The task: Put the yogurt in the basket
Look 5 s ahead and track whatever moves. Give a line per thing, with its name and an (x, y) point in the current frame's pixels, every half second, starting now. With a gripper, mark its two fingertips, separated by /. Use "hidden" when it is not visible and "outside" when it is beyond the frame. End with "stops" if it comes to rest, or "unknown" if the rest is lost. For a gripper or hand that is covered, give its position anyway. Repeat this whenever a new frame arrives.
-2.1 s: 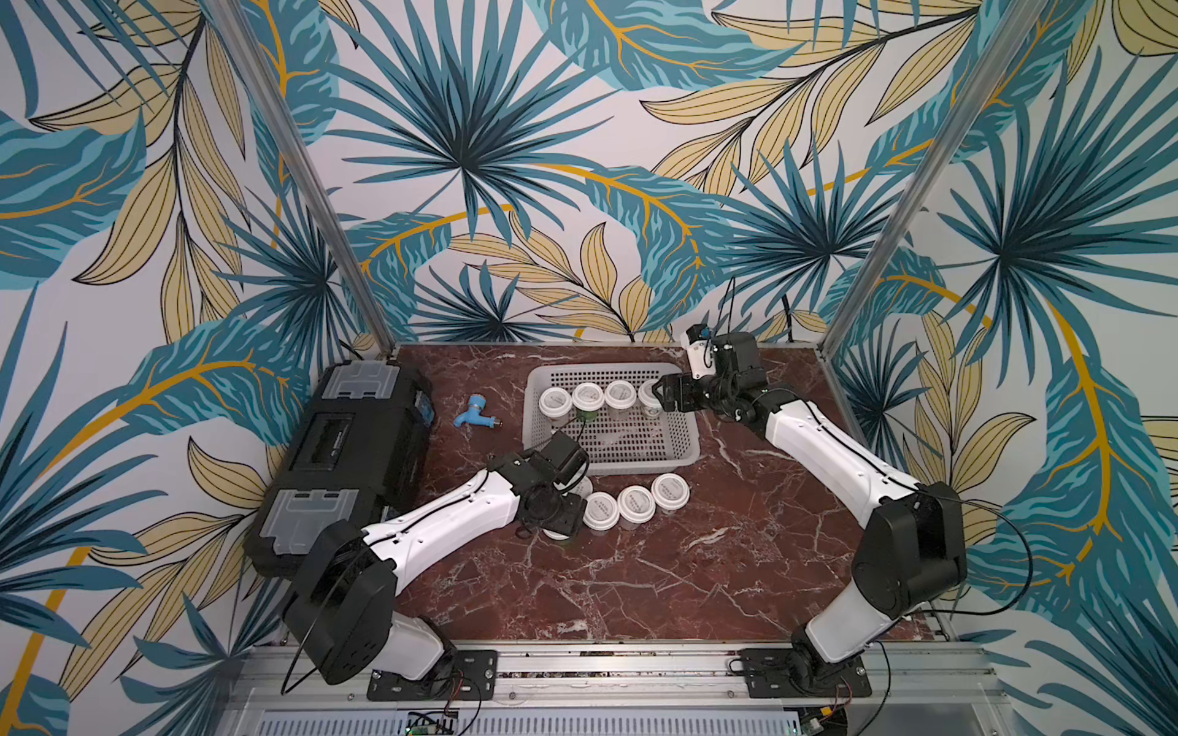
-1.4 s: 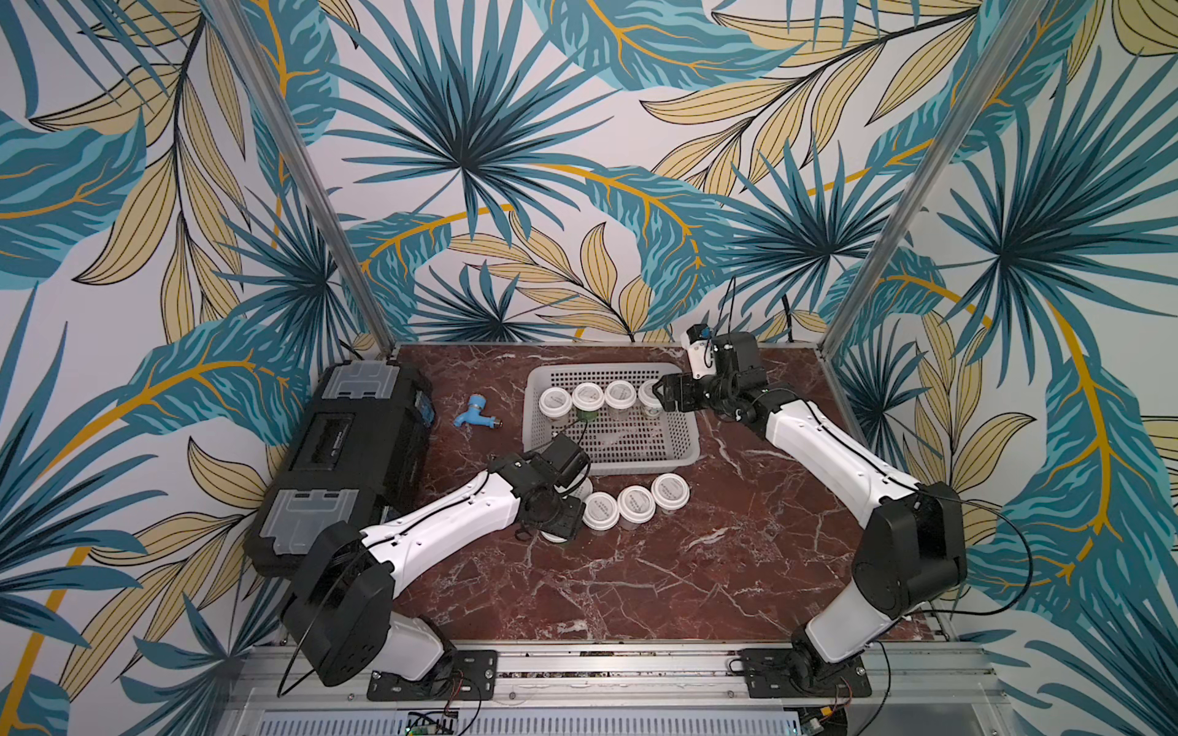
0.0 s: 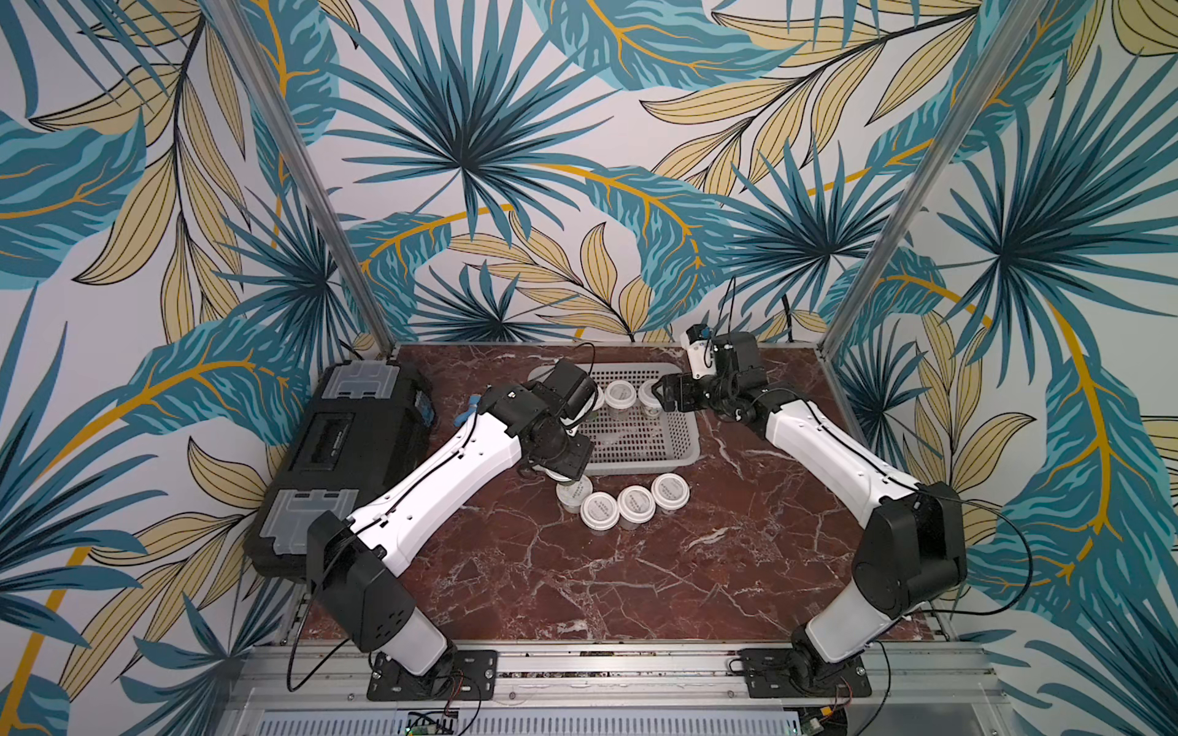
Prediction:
white-lidded yogurt cup: (558, 464) (556, 431) (558, 421) (557, 420) (560, 427) (561, 431) (558, 432) (558, 432) (558, 432) (558, 432) hidden
robot's left gripper: (550, 453)/(581, 466) (546, 419)/(577, 432) (547, 411)/(576, 423) (548, 410)/(576, 421) (550, 421)/(577, 431) (551, 424)/(578, 434) (548, 424)/(575, 433) (545, 422)/(577, 433) (541, 397)/(573, 407) (556, 420)/(584, 429) (577, 446)/(603, 455)

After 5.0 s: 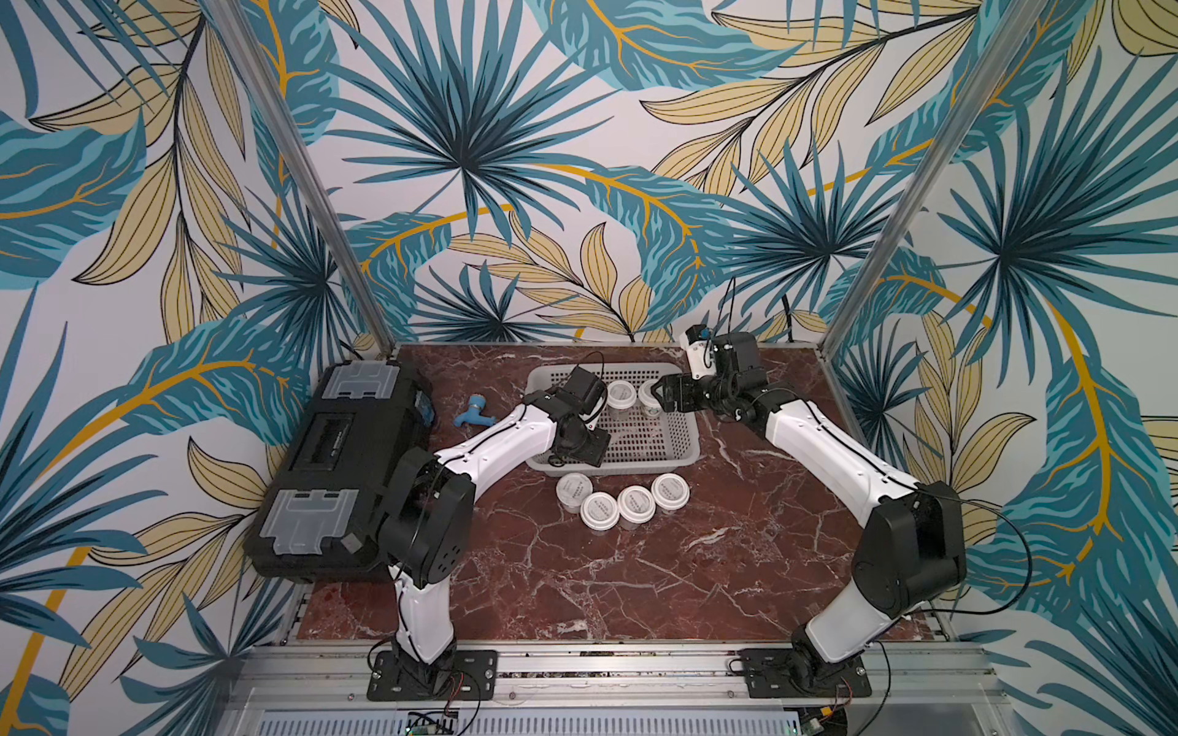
robot's left gripper: (577, 446)/(603, 455) (575, 445)/(601, 454) (573, 444)/(599, 453) (582, 425)/(611, 434) (539, 405)/(575, 408) (497, 414)/(536, 410) (498, 420)/(535, 416) stops
robot's right gripper: (651, 389)/(684, 383) (651, 389)/(684, 383) (651, 389)/(684, 383) (650, 389)/(683, 383) (629, 411)/(668, 401) (619, 464)/(663, 445) (593, 513)/(634, 488) (585, 528)/(623, 500) (578, 523)/(612, 497) stops

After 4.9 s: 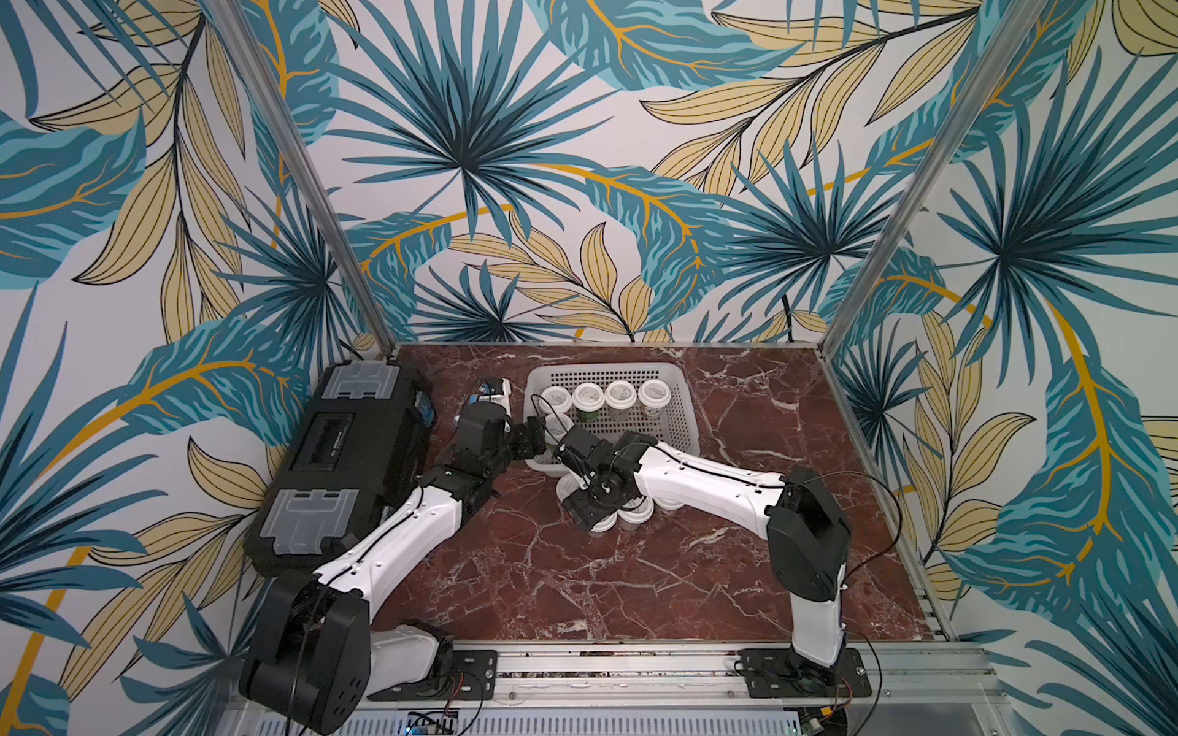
robot's left gripper: (507, 422)/(543, 420) (507, 423)/(543, 420) (507, 423)/(543, 420) (508, 424)/(544, 421) (507, 424)/(543, 421) (505, 423)/(542, 420) (505, 423)/(541, 420) (504, 423)/(540, 420) (504, 423)/(540, 419) (492, 424)/(527, 418) (485, 427)/(519, 418)

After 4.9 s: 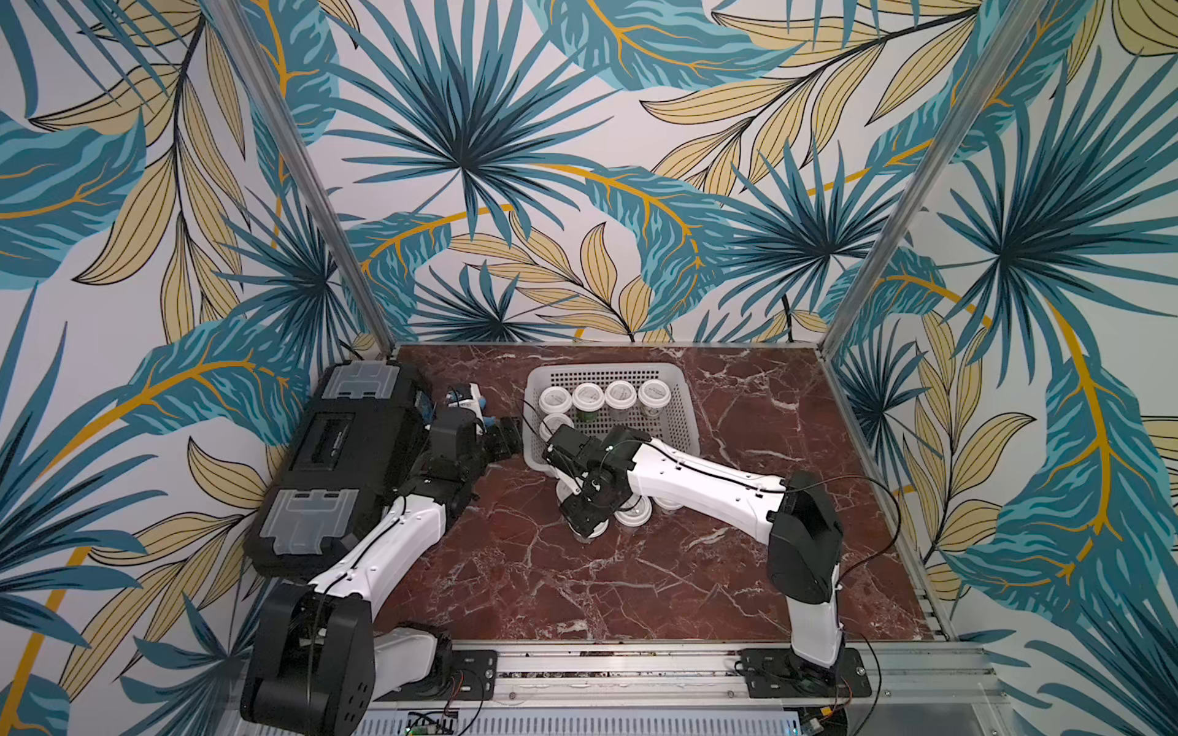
white-lidded yogurt cup: (591, 519) (598, 496) (603, 462) (605, 429) (602, 421) (599, 417) (598, 419) (596, 421) stops
robot's right gripper: (578, 529)/(602, 508) (579, 514)/(603, 491) (590, 469)/(614, 448) (594, 439)/(618, 421) (589, 426)/(613, 409) (586, 420)/(609, 404) (584, 421)/(606, 405) (584, 428)/(606, 413) (580, 429)/(606, 412) (585, 434)/(612, 417) (609, 442)/(631, 429)

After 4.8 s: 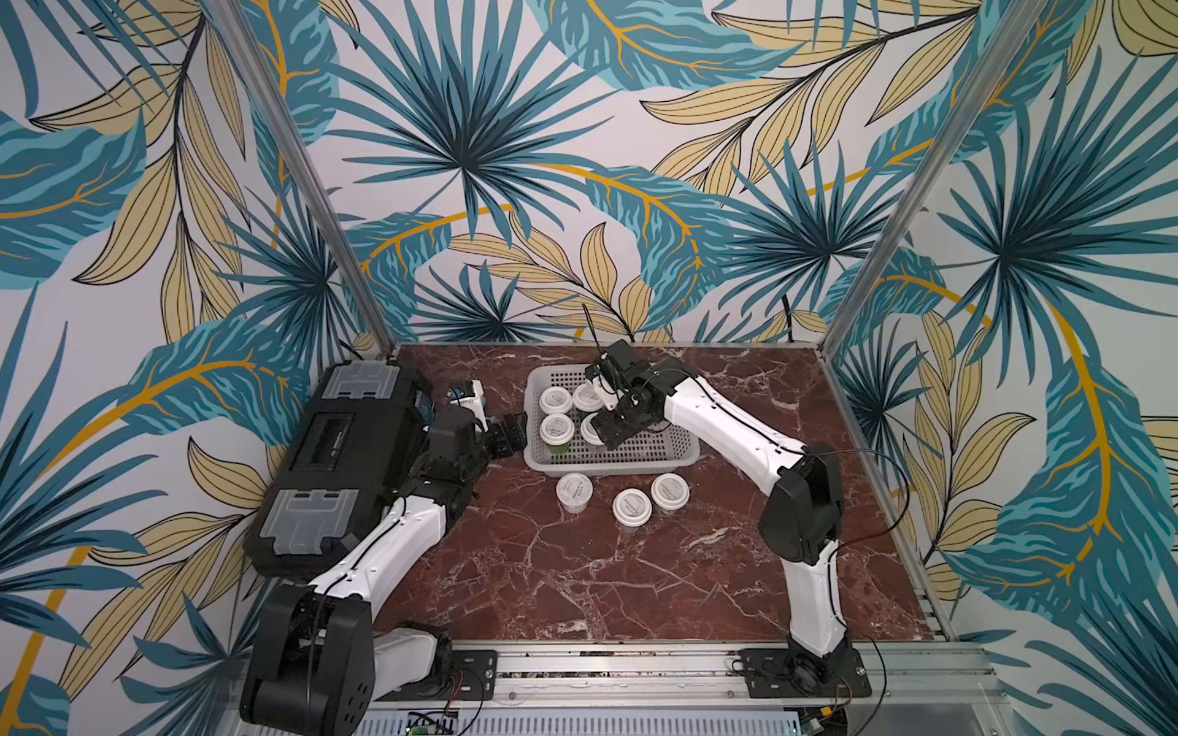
robot's right gripper: (602, 440)/(627, 423) (616, 436)/(636, 426) (610, 442)/(628, 433) (602, 441)/(620, 432) (603, 449)/(621, 441) (609, 443)/(628, 434) (604, 431)/(623, 423) (603, 437)/(622, 428) (600, 438)/(619, 429) (609, 428)/(634, 416) (624, 480)/(657, 461)

